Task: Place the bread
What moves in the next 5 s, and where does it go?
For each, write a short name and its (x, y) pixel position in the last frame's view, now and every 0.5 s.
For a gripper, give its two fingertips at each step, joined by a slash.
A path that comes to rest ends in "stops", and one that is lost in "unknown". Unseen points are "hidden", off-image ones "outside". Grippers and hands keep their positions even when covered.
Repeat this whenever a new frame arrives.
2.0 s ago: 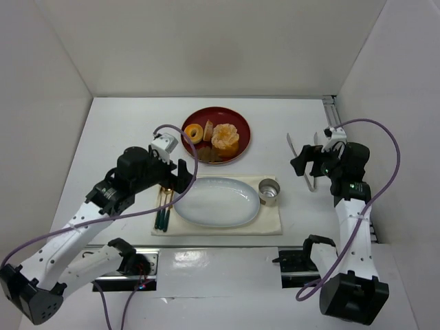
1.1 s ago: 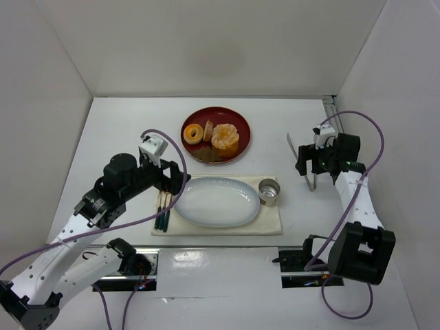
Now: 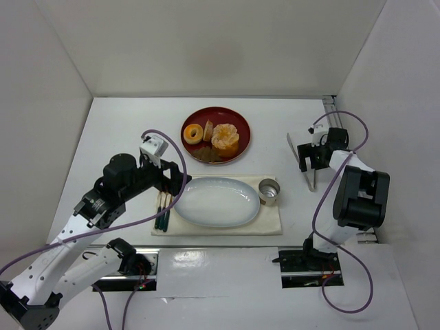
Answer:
metal tongs: (306, 160) (306, 160) (307, 156) (310, 148) (287, 134) (258, 127) (236, 132) (223, 126) (214, 116) (212, 121) (214, 129)
robot's left gripper: (171, 164)/(191, 176) (171, 164)/(191, 176) (171, 164)/(191, 176) (171, 163)/(191, 176) (170, 163)/(190, 175) (167, 163)/(188, 174) (162, 162)/(184, 172) stops
robot's right gripper: (300, 167)/(320, 163) (300, 169)/(319, 165) (301, 168)/(315, 165) (306, 155)/(319, 152) (302, 139)/(315, 134) (258, 139)/(267, 130) (237, 142)/(246, 132) (224, 140)/(232, 129) (216, 123)/(225, 113) (212, 127)/(218, 118) (217, 135)/(222, 126)

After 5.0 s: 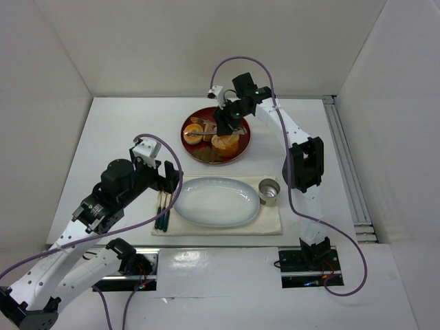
ring-shaped bread (bagel): (193, 133) (193, 133) (193, 133) (193, 133) (193, 133) (193, 133) (191, 134) (190, 133) (191, 127) (184, 130) (198, 172)
metal tongs: (214, 129) (214, 135) (211, 136) (210, 137) (210, 140) (210, 141) (209, 142) (208, 142) (210, 138) (212, 142) (232, 177)
robot's right gripper: (217, 135)/(222, 126) (218, 143)/(222, 133) (215, 144)/(219, 134) (211, 146)/(216, 135) (212, 147)/(217, 138) (211, 148)/(216, 140) (211, 146)/(214, 142) (210, 146)/(213, 141) (212, 141)/(216, 137) (217, 147)/(220, 142) (240, 183)/(241, 177)

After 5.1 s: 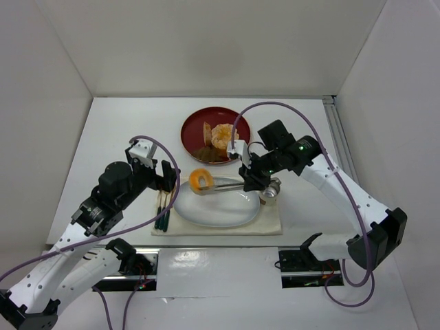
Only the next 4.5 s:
ring-shaped bread (bagel): (201, 181) (210, 199) (212, 205) stops
metal tongs: (236, 185) (246, 200) (246, 204) (246, 203) (251, 180) (286, 149) (307, 151) (306, 160) stops
robot's right gripper: (244, 189)/(244, 183) (251, 204)/(251, 199) (250, 209)/(251, 199) (250, 208)/(251, 195) (255, 189)/(258, 176) (298, 149)/(309, 144) (303, 156)/(314, 155) (300, 167)/(312, 167) (300, 160)/(322, 159) (308, 138)/(332, 138)

